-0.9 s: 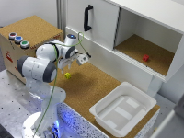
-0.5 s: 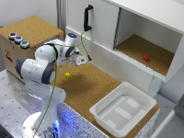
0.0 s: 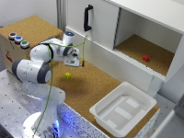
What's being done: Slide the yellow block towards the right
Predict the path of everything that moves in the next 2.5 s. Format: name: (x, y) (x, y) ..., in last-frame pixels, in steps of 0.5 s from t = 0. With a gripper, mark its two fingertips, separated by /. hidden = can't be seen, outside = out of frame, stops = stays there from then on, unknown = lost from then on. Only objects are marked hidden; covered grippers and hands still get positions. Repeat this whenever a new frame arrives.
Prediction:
yellow block: (68, 76) (68, 76) (68, 76) (70, 77) (72, 78) (75, 80)
gripper: (72, 65)/(62, 64) (68, 67)/(59, 63) (66, 69)/(57, 64) (64, 69)/(59, 67) (65, 70)/(65, 70) (74, 74)/(74, 74)

